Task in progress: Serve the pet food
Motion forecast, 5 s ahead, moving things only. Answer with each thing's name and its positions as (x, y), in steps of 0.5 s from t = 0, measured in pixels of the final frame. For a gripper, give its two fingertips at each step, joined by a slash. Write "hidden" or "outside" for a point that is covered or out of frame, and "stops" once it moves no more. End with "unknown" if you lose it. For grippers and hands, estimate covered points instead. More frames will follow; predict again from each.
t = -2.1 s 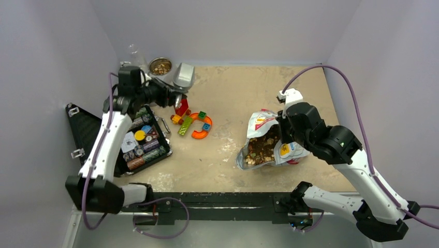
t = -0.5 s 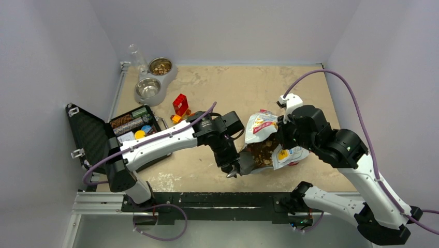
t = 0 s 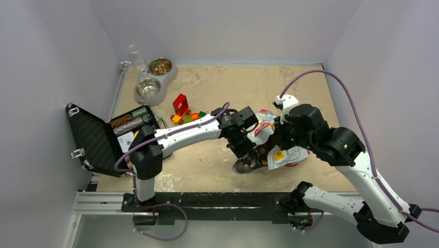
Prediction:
metal scoop: (254, 157) (254, 153) (256, 152) (251, 153) (244, 155) (239, 145) (233, 134) (207, 101) (170, 77) (152, 84) (148, 88)
robot's left gripper: (254, 166)/(257, 164) (239, 164)/(242, 164) (246, 160)/(247, 159) (239, 163)/(240, 162) (233, 169)/(234, 167) (230, 167)/(231, 165) (224, 161)/(225, 160) (211, 110)/(212, 107) (169, 87)/(169, 85) (159, 98)/(158, 95) (155, 98)/(154, 95)
robot's right gripper: (272, 137)/(272, 137) (273, 137)/(273, 137) (276, 137)/(276, 137) (276, 136)/(276, 136) (276, 135)/(276, 135) (280, 131)/(280, 131) stops

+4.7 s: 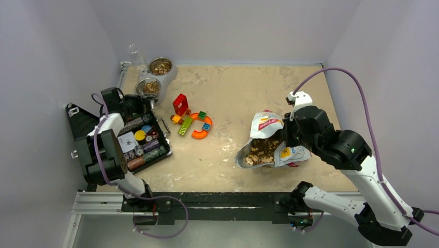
metal scoop: (149, 88) (148, 88) (147, 88) (147, 88) (147, 88) (146, 88) (146, 87) (145, 86) (143, 83) (143, 78) (148, 68)
robot's left gripper: (157, 99)/(156, 97) (155, 97)/(154, 94) (154, 96)/(153, 93) (152, 92)/(151, 90) (152, 86)/(151, 84) (151, 82)/(150, 81) (150, 81)/(149, 79) (149, 80)/(148, 78) (149, 77)/(147, 76) (149, 77)/(147, 75) (152, 70)/(151, 68)

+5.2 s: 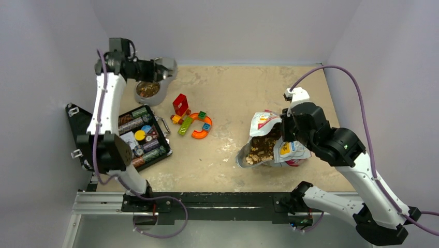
metal scoop: (166, 68) (206, 93) (233, 110) (235, 107) stops
printed pet food bag: (272, 143) (273, 143) (274, 144) (275, 146) (274, 146) (274, 147) (272, 148) (244, 155) (220, 160) (223, 158) (225, 158)
robot's left gripper: (171, 74)/(171, 71) (225, 117)/(227, 116) (229, 120)/(231, 119) (222, 118)/(232, 114) (219, 132)/(235, 133) (238, 154)/(254, 159) (246, 154)/(246, 154) (211, 153)/(211, 153) (193, 150)/(193, 150) (197, 147)/(197, 147) (195, 148)/(196, 147)
robot's right gripper: (280, 126)/(281, 126) (282, 127)/(282, 127) (287, 132)/(287, 132) (286, 134)/(286, 134) (283, 136)/(283, 136) (284, 140)/(284, 140) (282, 145)/(282, 144) (246, 150)/(246, 150) (229, 171)/(237, 156) (232, 188)/(241, 171) (243, 170)/(244, 170)

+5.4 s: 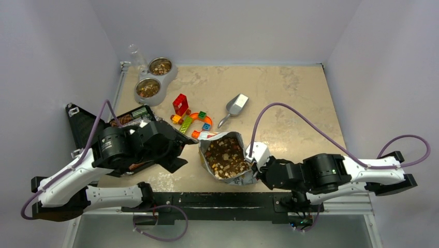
printed pet food bag: (226, 158) (225, 158) (224, 156) (220, 155) stops
robot's left gripper: (187, 160)/(197, 143) (202, 160)/(211, 141) (195, 139)/(195, 139) (189, 135)/(189, 135) (191, 133)/(191, 133) (190, 130)/(190, 130) (190, 129)/(190, 129) (184, 133)/(184, 133) (176, 143)/(180, 125) (184, 132)/(184, 132) (182, 136)/(182, 136)
robot's right gripper: (254, 172)/(254, 172) (252, 174)/(252, 174) (256, 169)/(256, 169) (236, 171)/(245, 152) (207, 157)/(218, 134) (231, 162)/(243, 139) (247, 152)/(248, 150) (249, 152)/(250, 152) (248, 153)/(248, 153) (250, 150)/(250, 150) (237, 154)/(242, 143)

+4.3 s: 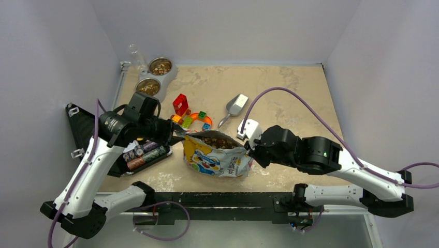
robot's left gripper: (184, 138)/(185, 133) (181, 135)/(181, 135) (184, 136)/(184, 136) (185, 136)/(185, 136) (185, 135)/(185, 135) (179, 133)/(179, 133) (178, 134)/(178, 134) (177, 146)/(180, 129) (197, 150)/(203, 133) (198, 143)/(198, 143) (199, 142)/(199, 142)
robot's right gripper: (248, 152)/(248, 152) (248, 153)/(248, 153) (196, 142)/(203, 124) (194, 147)/(198, 132) (201, 142)/(201, 142) (215, 143)/(216, 143) (224, 142)/(225, 140) (231, 144)/(231, 144) (228, 147)/(228, 147) (220, 149)/(222, 144) (201, 144)/(201, 139)

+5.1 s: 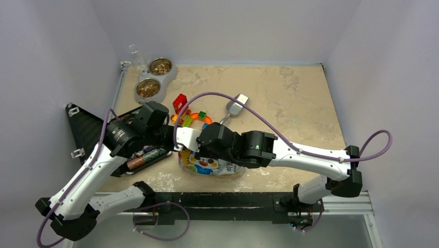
printed pet food bag: (211, 156) (211, 156) (212, 156) (211, 156) (208, 155) (205, 154) (203, 154) (202, 154) (202, 155) (202, 158) (203, 160)
robot's left gripper: (198, 141)/(198, 141) (198, 141)/(198, 141) (198, 139)/(198, 139) (196, 139)/(196, 139) (191, 136)/(191, 136) (184, 136)/(184, 136) (184, 136)/(184, 136) (184, 137)/(184, 137) (174, 143)/(175, 142) (174, 136)/(174, 136) (166, 144)/(167, 140)
robot's right gripper: (201, 142)/(201, 141) (209, 142)/(211, 137) (212, 140)/(212, 140) (219, 141)/(219, 141) (236, 141)/(236, 140) (245, 141)/(254, 125) (208, 146)/(214, 126) (201, 140)/(205, 130) (203, 142)/(203, 142) (205, 144)/(205, 144) (206, 149)/(207, 146)

